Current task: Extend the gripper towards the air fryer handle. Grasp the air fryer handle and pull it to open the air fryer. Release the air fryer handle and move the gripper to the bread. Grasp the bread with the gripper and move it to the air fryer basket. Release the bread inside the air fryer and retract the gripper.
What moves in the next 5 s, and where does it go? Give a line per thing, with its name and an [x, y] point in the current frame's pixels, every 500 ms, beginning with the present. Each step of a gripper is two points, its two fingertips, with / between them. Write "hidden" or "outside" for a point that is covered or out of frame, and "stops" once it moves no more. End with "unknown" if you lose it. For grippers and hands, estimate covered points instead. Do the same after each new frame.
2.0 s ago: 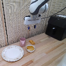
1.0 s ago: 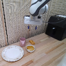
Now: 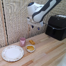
black air fryer basket: [57, 31] [57, 31] [57, 31] [57, 31] [57, 31] [57, 31] [57, 31] [57, 31] [57, 31] [56, 31] [55, 32]
gripper: [38, 29]/[33, 28] [40, 29]/[36, 27] [44, 30]/[40, 28] [47, 30]/[43, 28] [50, 30]/[46, 28] [53, 30]/[50, 28] [55, 30]/[52, 28] [54, 32]/[50, 30] [54, 32]/[52, 31] [54, 33]/[52, 32] [52, 33]/[50, 33]

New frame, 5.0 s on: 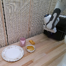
black air fryer basket: [55, 32] [54, 32] [53, 32] [53, 32] [52, 33] [52, 33] [52, 33] [52, 34] [52, 34] stops
gripper: [52, 33]/[50, 33] [51, 34]/[49, 33] [50, 34]/[48, 33] [50, 35]/[48, 34] [49, 35]/[48, 34] [49, 36]/[47, 35] [49, 36]/[46, 35] [48, 34]/[44, 32] [47, 31]/[42, 30] [44, 30]/[39, 29] [41, 31]/[35, 31]

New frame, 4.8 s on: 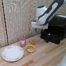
golden bread piece: [32, 42] [32, 42] [32, 42] [32, 42] [32, 42] [32, 42] [33, 42] [33, 42] [33, 41] [32, 37] [34, 31]
gripper: [42, 31]/[37, 30] [40, 32]/[34, 33] [38, 34]/[33, 36] [36, 35]/[32, 37] [36, 36]/[31, 38] [36, 40]/[31, 41] [36, 41]/[32, 43] [36, 42]/[32, 43] [35, 42]/[32, 43] [34, 36]/[31, 37] [36, 30]/[32, 31]

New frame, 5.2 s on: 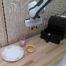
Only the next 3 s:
golden bread piece: [34, 28] [38, 24] [42, 19] [47, 20] [49, 24] [50, 28] [50, 32]
gripper: [37, 28]/[33, 29] [39, 23]/[35, 24] [44, 19]/[40, 19] [49, 20]/[46, 21] [51, 24]/[48, 24] [53, 28]/[49, 28] [52, 33]/[48, 33]

